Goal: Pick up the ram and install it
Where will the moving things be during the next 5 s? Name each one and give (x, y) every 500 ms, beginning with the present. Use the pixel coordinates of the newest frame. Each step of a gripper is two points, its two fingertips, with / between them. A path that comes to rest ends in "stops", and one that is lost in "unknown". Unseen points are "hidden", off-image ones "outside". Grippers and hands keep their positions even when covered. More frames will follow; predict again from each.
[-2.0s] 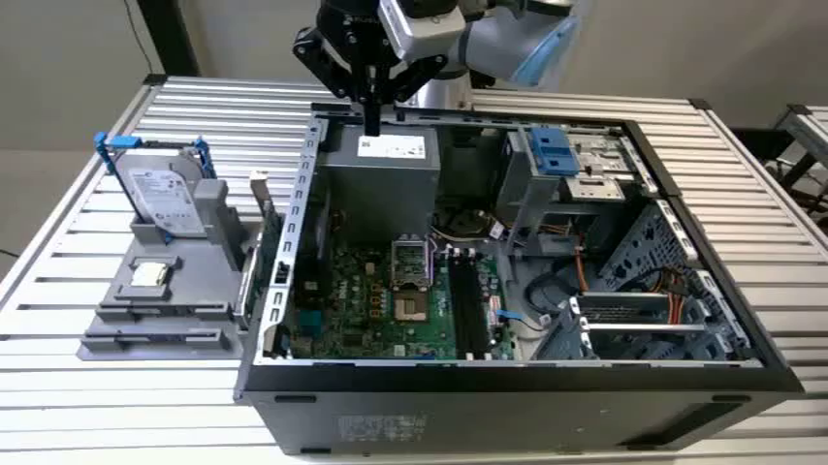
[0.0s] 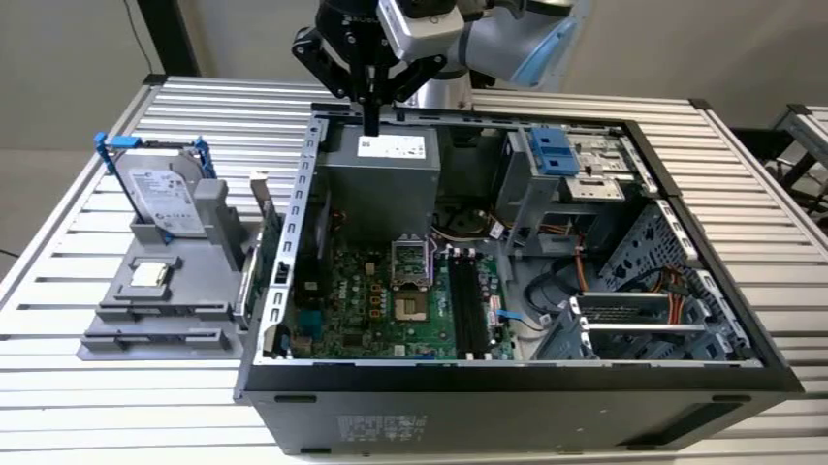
gripper: (373, 129)/(373, 129) (367, 129)/(367, 129) (361, 129)/(361, 129) (355, 129)/(355, 129) (350, 129)/(350, 129) (346, 128)/(346, 128) (339, 128)/(339, 128) (332, 128)/(332, 128) (324, 128)/(324, 128) (316, 127)/(316, 127) (308, 127)/(308, 127)

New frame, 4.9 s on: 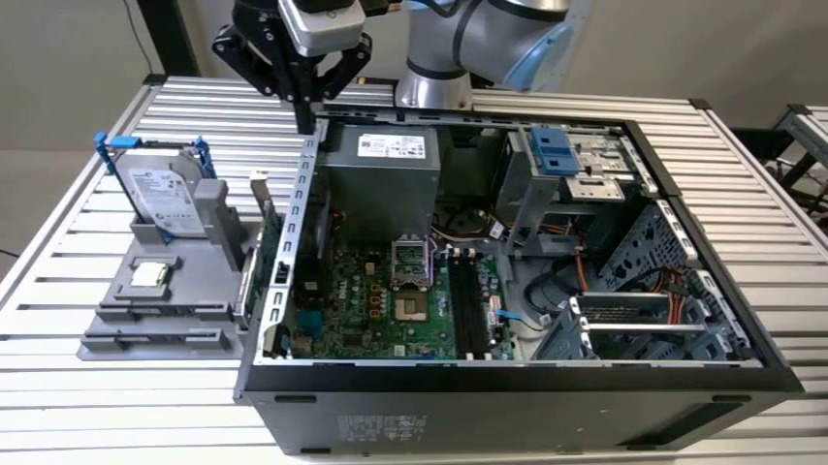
gripper: (309, 127)/(309, 127) (301, 127)/(301, 127) (292, 126)/(292, 126) (285, 126)/(285, 126) (277, 126)/(277, 126) (271, 126)/(271, 126) (264, 125)/(264, 125) (257, 125)/(257, 125) (250, 125)/(250, 125) (244, 125)/(244, 125) (239, 125)/(239, 125)

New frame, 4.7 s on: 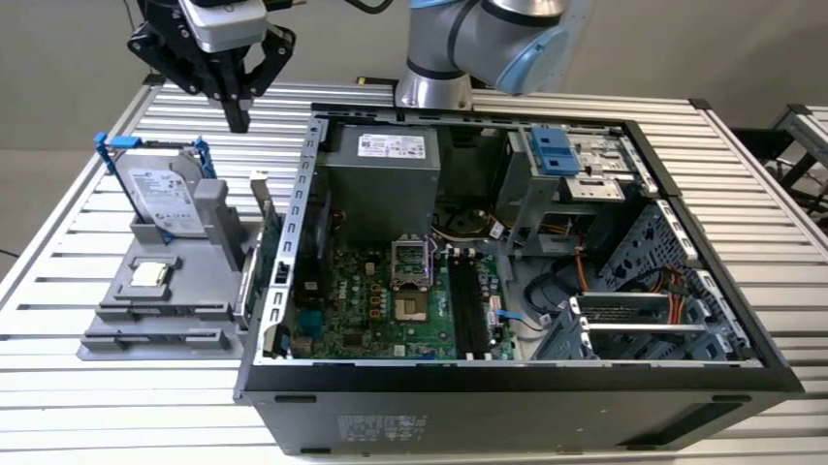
gripper: (242, 125)/(242, 125) (236, 125)/(236, 125) (229, 124)/(229, 124) (220, 124)/(220, 124) (210, 124)/(210, 124) (201, 124)/(201, 124) (193, 124)/(193, 124) (184, 124)/(184, 124) (175, 123)/(175, 123) (166, 123)/(166, 123) (157, 124)/(157, 124)

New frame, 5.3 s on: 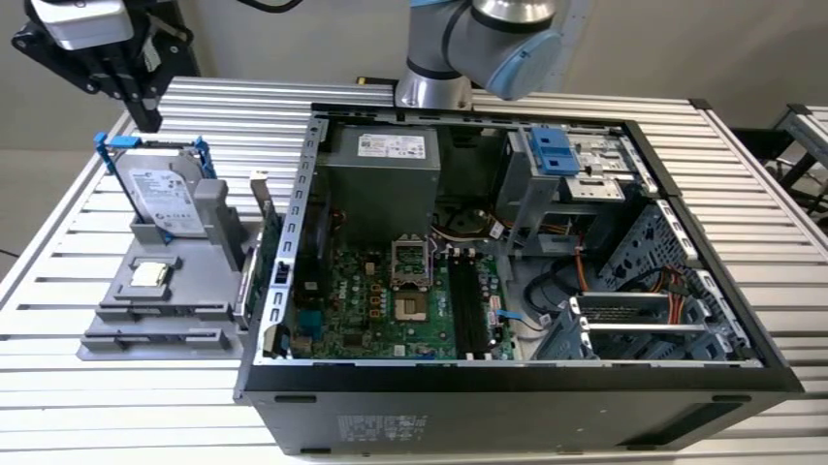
gripper: (152, 123)/(152, 123) (142, 123)/(142, 123) (133, 123)/(133, 123) (124, 123)/(124, 123) (116, 123)/(116, 123) (111, 123)/(111, 123) (108, 123)/(108, 123) (108, 124)/(108, 124) (104, 129)/(104, 129) (100, 135)/(100, 135) (95, 142)/(95, 142)

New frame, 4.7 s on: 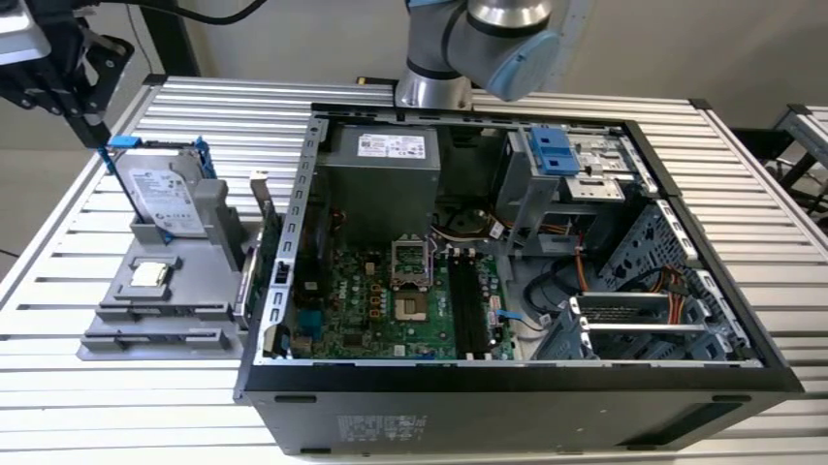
gripper: (98, 138)/(98, 138) (93, 145)/(93, 145) (89, 153)/(89, 153) (85, 160)/(85, 160) (80, 168)/(80, 168) (74, 179)/(74, 179) (67, 191)/(67, 191) (61, 201)/(61, 201) stops

